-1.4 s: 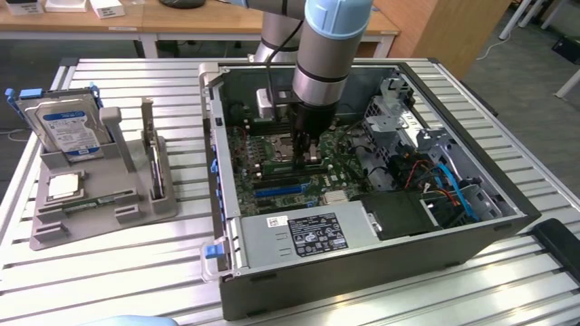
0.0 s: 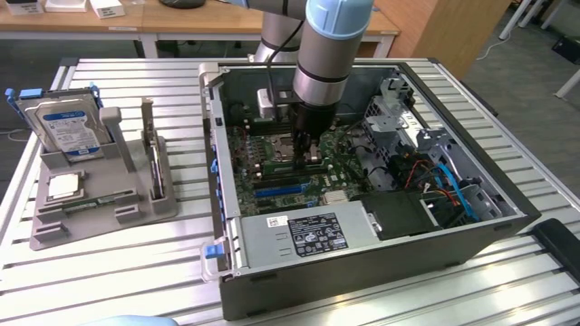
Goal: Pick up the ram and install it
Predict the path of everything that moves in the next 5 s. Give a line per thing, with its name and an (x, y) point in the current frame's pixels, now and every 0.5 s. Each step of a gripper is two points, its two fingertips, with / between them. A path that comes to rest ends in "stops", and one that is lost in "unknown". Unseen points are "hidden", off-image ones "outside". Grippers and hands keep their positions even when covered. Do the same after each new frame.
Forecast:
gripper: (297, 166)/(298, 168) (297, 166)/(298, 168) (297, 167)/(298, 168) (297, 167)/(297, 169) (297, 167)/(297, 169) (297, 167)/(298, 169) (296, 163)/(298, 172) (296, 161)/(299, 173) (297, 157)/(300, 169) (298, 154)/(301, 165) (298, 151)/(301, 163)

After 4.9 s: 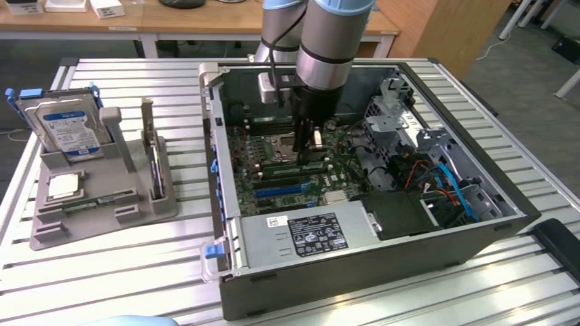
gripper: (298, 152)/(301, 164) (299, 148)/(302, 160) (300, 144)/(303, 156) (300, 142)/(304, 154) (301, 140)/(304, 151) (301, 138)/(304, 150) (301, 138)/(304, 150) (301, 138)/(304, 150) (301, 140)/(304, 149) stops

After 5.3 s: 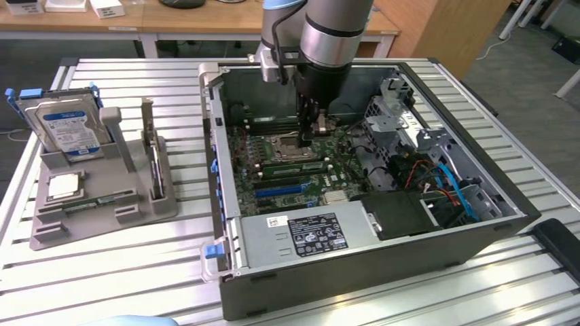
gripper: (303, 144)/(303, 145) (309, 144)/(309, 144) (321, 143)/(321, 143) (328, 142)/(329, 142) (328, 142)/(328, 142) (328, 145)/(328, 145) (327, 148)/(327, 148) (326, 151)/(326, 151) stops

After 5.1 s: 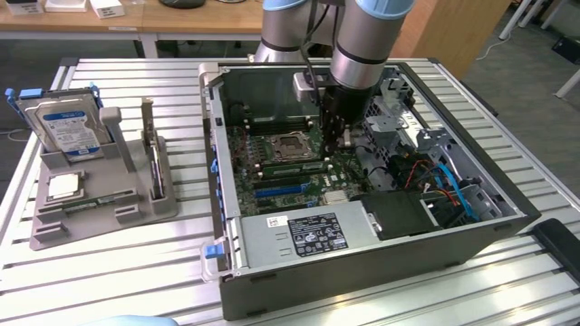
gripper: (325, 154)/(325, 154) (324, 156)/(324, 157) (323, 158)/(323, 158) (322, 160)/(322, 160) (322, 161)/(322, 161) (322, 159)/(322, 159) (322, 156)/(322, 156) (321, 155)/(321, 155) (318, 154)/(318, 155) (314, 154)/(314, 154) (309, 155)/(309, 155)

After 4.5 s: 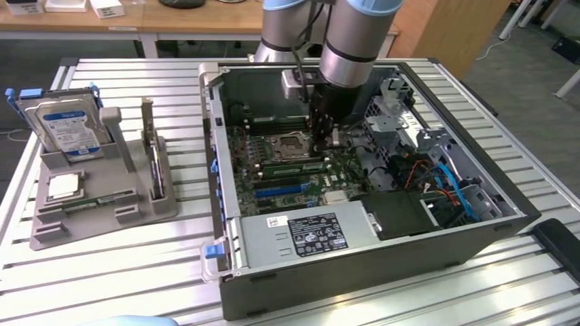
gripper: (314, 154)/(314, 154) (309, 155)/(309, 155) (303, 155)/(303, 155) (298, 155)/(298, 156) (294, 156)/(294, 156) (290, 156)/(290, 156) (289, 156)/(289, 156) stops

